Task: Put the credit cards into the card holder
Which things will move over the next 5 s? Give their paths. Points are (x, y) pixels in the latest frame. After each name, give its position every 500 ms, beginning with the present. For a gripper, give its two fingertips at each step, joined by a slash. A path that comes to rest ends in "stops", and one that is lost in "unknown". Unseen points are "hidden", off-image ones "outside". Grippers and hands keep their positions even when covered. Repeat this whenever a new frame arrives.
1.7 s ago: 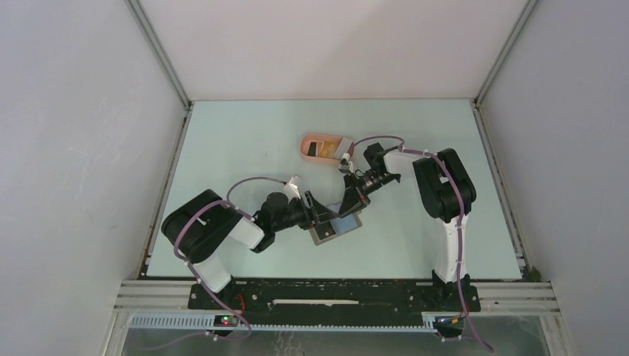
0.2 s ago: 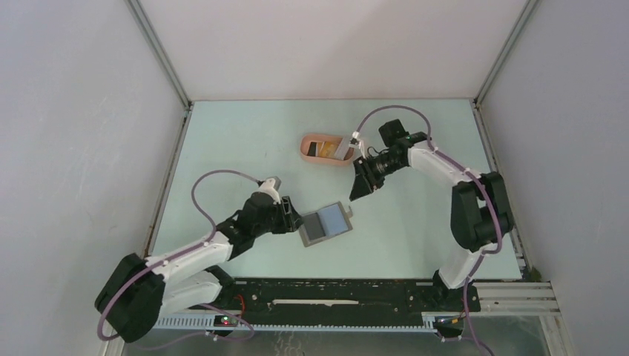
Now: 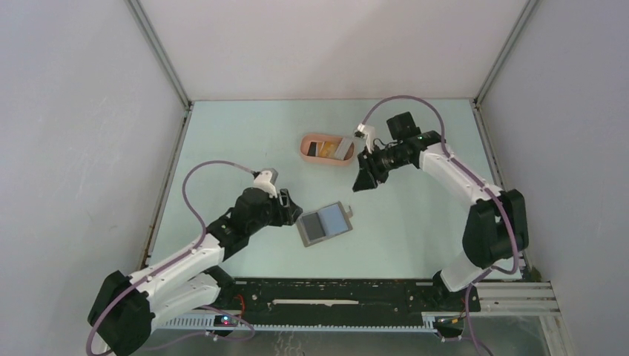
robot's left gripper: (286, 208)/(300, 209) (294, 155)/(315, 157) (318, 142)/(335, 142) (291, 143)/(308, 141) (323, 140)/(340, 137) (336, 142)/(355, 140) (338, 146)/(357, 146) (340, 147)/(358, 147) (340, 151)/(356, 151) stops
robot's right gripper: (354, 189)/(357, 184) (345, 148)/(356, 138) (349, 144)/(358, 146) (346, 143)/(356, 146) (368, 154)/(377, 153) (372, 156)/(379, 157) stops

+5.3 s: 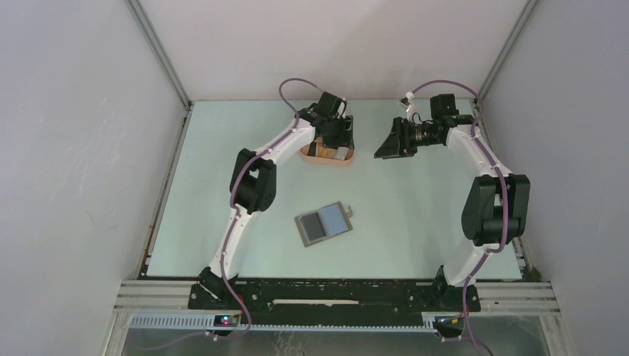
black credit card: hidden hidden hidden hidden (336, 147) (328, 136) (319, 154) (323, 192) (330, 195) (333, 197) (334, 198)
robot's left gripper: (340, 148)/(353, 148) (341, 147)/(349, 147) (341, 146)/(345, 146) (341, 145)/(343, 144) (338, 142)/(338, 142) (331, 132)/(331, 132) (319, 152)/(319, 152) (321, 191)/(321, 191) (328, 191)/(328, 191) (331, 193)/(331, 193) (315, 194)/(321, 196)
robot's right gripper: (376, 155)/(383, 156) (376, 155)/(382, 157) (376, 156)/(382, 157) (375, 156)/(382, 157) (375, 156)/(381, 158) (374, 158)/(380, 159) (361, 179)/(365, 171) (347, 191)/(346, 184) (340, 190)/(340, 186) stops

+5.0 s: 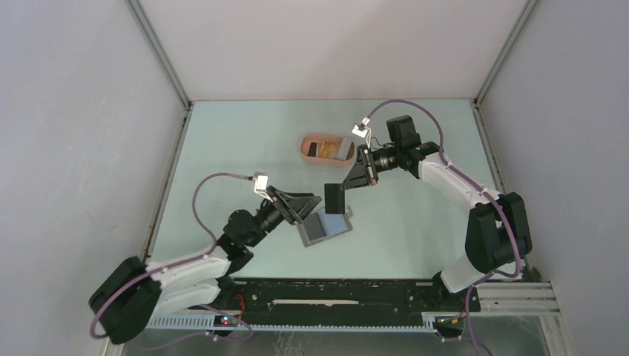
black credit card: (334, 199) (332, 208) (329, 212) stops
robot's left gripper: (313, 194)/(319, 197) (305, 212)/(307, 212) (309, 223)/(309, 223) (309, 225)/(309, 225) (308, 226)/(308, 226) (307, 226)/(307, 226) (301, 227)/(307, 227) (298, 233)/(303, 232) stops
robot's right gripper: (340, 188)/(340, 188) (336, 199)/(336, 199) (333, 202)/(333, 202) (332, 205)/(332, 205) (330, 205)/(330, 205) (330, 206)/(330, 206) (329, 209)/(329, 209) (329, 209)/(329, 209) (330, 204)/(330, 204) (332, 201)/(332, 201) (328, 204)/(328, 204)

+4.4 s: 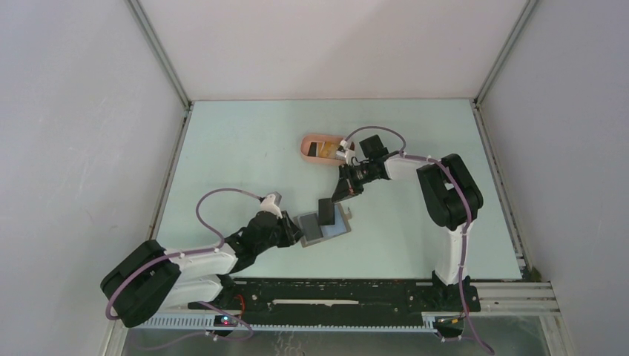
black credit card: (326, 211) (326, 215) (326, 219) (326, 223) (326, 223) (325, 224) (323, 225) (319, 228) stops
robot's right gripper: (332, 201)/(332, 201) (328, 204)/(328, 204) (330, 208)/(330, 208) (330, 213)/(330, 213) (330, 214)/(330, 214) (331, 215)/(331, 215) (328, 216)/(328, 216) (320, 219)/(320, 219) (320, 220)/(325, 217) (324, 218)/(327, 216) (324, 225)/(327, 223)

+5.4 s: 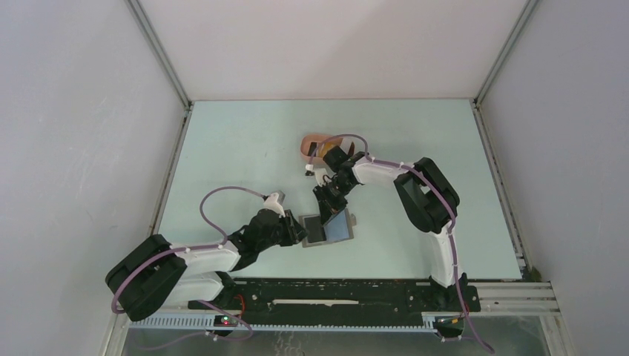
robot's left gripper: (304, 232)/(308, 232) (304, 233)/(308, 232) (293, 229)/(303, 228) (292, 201)/(313, 206) (308, 148)/(330, 151) (329, 135)/(348, 132) (334, 146)/(352, 143) (337, 149)/(353, 146) stops
robot's right gripper: (321, 225)/(322, 225) (318, 225)/(321, 224) (325, 206)/(327, 204) (347, 160)/(356, 147) (355, 151)/(365, 145) (370, 146)/(379, 145) stops

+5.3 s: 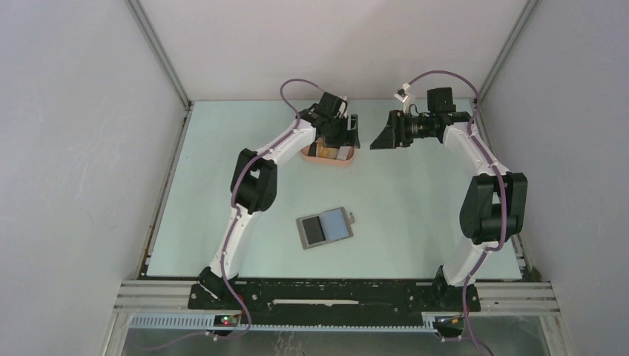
black credit card: hidden hidden hidden hidden hidden (342, 150) (340, 148) (330, 140) (323, 157) (322, 188) (325, 207)
robot's left gripper: (342, 148)/(359, 147) (343, 148)/(356, 148) (344, 148)/(353, 148) (345, 148)/(351, 148) (346, 147)/(348, 147) (345, 145)/(345, 145) (343, 143)/(343, 143) (330, 135)/(330, 135) (322, 147)/(322, 147) (319, 199)/(319, 199) (322, 203)/(322, 203)
robot's right gripper: (372, 146)/(379, 145) (372, 146)/(379, 145) (373, 146)/(380, 145) (373, 146)/(380, 145) (373, 146)/(380, 145) (373, 146)/(379, 145) (372, 146)/(379, 145) (372, 147)/(378, 145) (363, 164)/(367, 157) (343, 194)/(343, 184) (336, 201)/(336, 193)

